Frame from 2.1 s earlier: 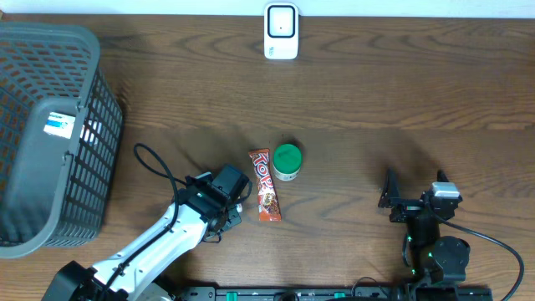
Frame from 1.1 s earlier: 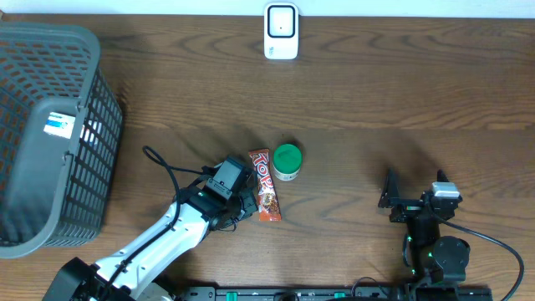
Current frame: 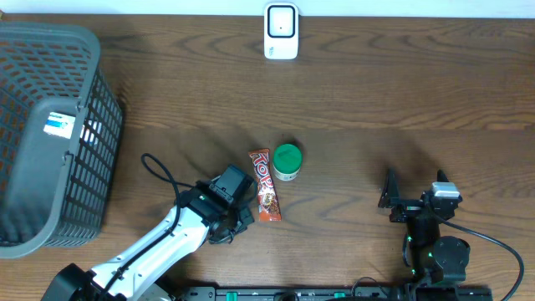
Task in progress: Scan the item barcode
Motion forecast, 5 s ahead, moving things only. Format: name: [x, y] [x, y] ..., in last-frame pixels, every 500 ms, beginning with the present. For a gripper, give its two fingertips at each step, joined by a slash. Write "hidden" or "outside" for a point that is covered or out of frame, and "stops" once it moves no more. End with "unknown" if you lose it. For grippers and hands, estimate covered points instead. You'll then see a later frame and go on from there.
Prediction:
robot's left gripper: [239, 225]/[241, 224] [253, 207]/[255, 206] [237, 210]/[239, 209] [208, 211]/[209, 210] [180, 185]/[214, 169] [22, 135]/[59, 94] outside/[14, 94] [31, 139]/[47, 104] [55, 140]/[70, 108] [71, 143]/[86, 114] [74, 135]/[82, 121]

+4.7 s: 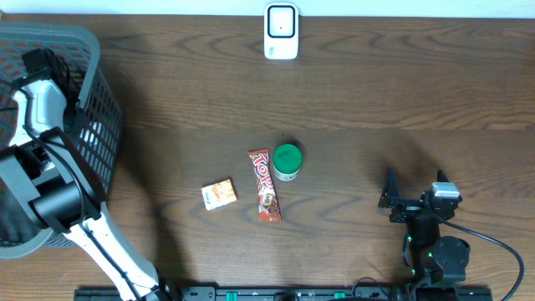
white and blue Panadol box: [73, 129] [70, 138] [21, 137] [110, 128] [193, 134] [220, 152] [223, 159] [222, 161] [221, 161] [222, 161] [217, 171]
robot's left gripper: [71, 143]/[86, 114] [73, 139]/[82, 125] [11, 147]/[18, 126] [90, 132]/[105, 113] [185, 132]/[207, 132] [213, 146]/[231, 152] [213, 163]/[230, 171] [208, 174]/[231, 185] [211, 175]/[217, 177] [229, 181]/[231, 181] [224, 200]/[225, 201]

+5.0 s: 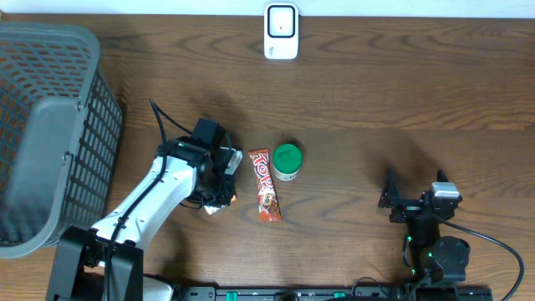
robot's left gripper: [224, 200]/[225, 201] [186, 186]/[191, 185] [167, 179]/[203, 168] [164, 151]/[206, 137] [130, 154]/[176, 135] [78, 167]/[130, 143] [76, 179]/[130, 155] [77, 188]/[132, 165] [77, 189]/[132, 165] [77, 196]/[132, 173] [77, 196]/[132, 173]
robot's right gripper: [390, 168]/[435, 170] [390, 168]/[435, 170] [390, 168]/[435, 170] [390, 168]/[435, 170] [387, 169]/[432, 169] [363, 179]/[400, 168] [303, 142]/[341, 133] [266, 151]/[308, 145] [271, 138]/[314, 144] [272, 147]/[312, 150] [271, 154]/[311, 157]

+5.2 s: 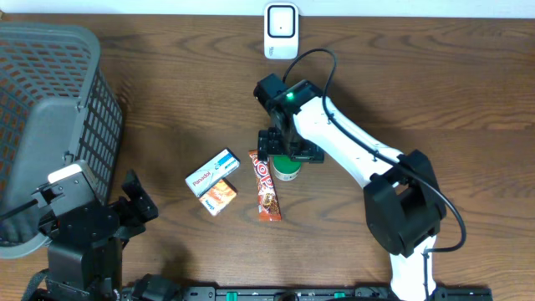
robot's right gripper: [268, 159]/[308, 161] [271, 169]/[309, 170] [270, 168]/[307, 171] [271, 170]/[308, 172] [268, 166]/[306, 168] [265, 162]/[303, 164] [264, 165]/[298, 166] [268, 166]/[298, 169] [271, 165]/[297, 168] [267, 166]/[303, 172] [270, 165]/[294, 171]

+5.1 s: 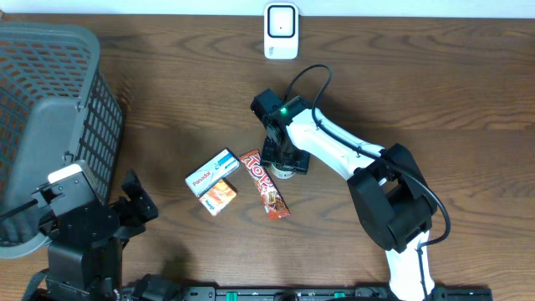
white jar with green lid: [283, 161] [293, 171] [304, 173] [301, 118] [295, 50] [289, 11] [290, 5] [284, 13] [354, 32] [499, 105] [501, 151]
robot's right gripper: [271, 166]/[295, 171] [280, 178]/[305, 180] [286, 180]/[311, 185] [272, 143]/[293, 147] [273, 50]/[295, 51] [276, 21]/[298, 20] [279, 0]/[302, 0] [272, 19]/[295, 19] [364, 19]/[395, 23] [500, 103]/[525, 119] [490, 146]/[512, 166]

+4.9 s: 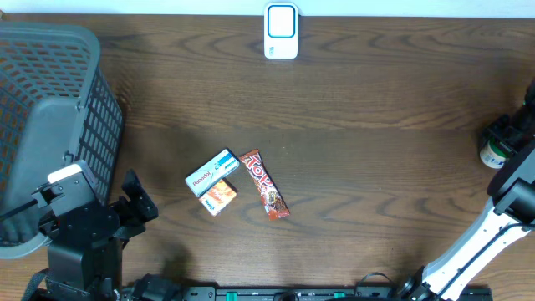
red candy bar: [265, 184] [265, 184] [265, 184] [265, 184] [265, 184] [266, 184] [266, 185] [266, 187] [260, 176] [280, 169] [296, 162]
robot's right gripper: [487, 146]/[507, 163] [500, 132]/[524, 166] [388, 67]/[431, 84] [258, 199]/[296, 184] [254, 206]/[291, 189] [256, 216]/[282, 199] [271, 211]/[287, 199] [284, 210]/[284, 210] [272, 197]/[272, 197] [292, 193]/[293, 193] [308, 182]/[319, 183]

